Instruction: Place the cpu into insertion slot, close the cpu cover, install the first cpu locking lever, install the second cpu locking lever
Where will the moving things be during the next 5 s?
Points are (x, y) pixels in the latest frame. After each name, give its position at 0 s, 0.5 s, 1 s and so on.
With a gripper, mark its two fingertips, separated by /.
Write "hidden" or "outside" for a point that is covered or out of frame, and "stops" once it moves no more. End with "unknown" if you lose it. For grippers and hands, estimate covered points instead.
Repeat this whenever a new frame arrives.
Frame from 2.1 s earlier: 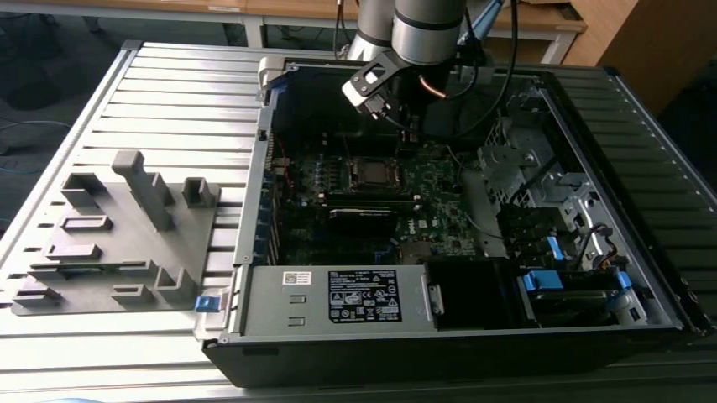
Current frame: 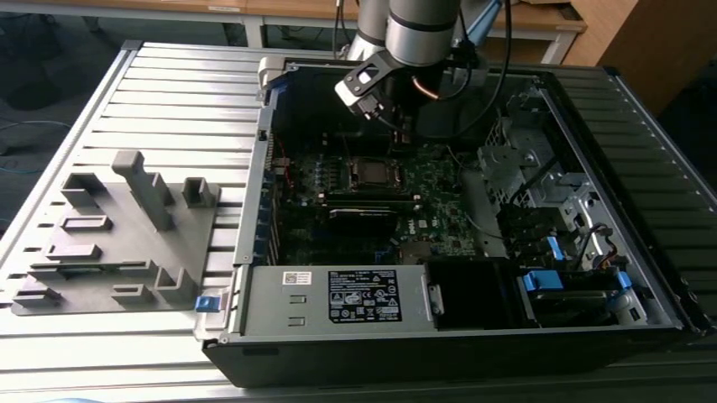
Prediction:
gripper: (398, 155)/(398, 155) (393, 156)/(393, 155) (389, 157)/(389, 156) (385, 157)/(385, 157) stops

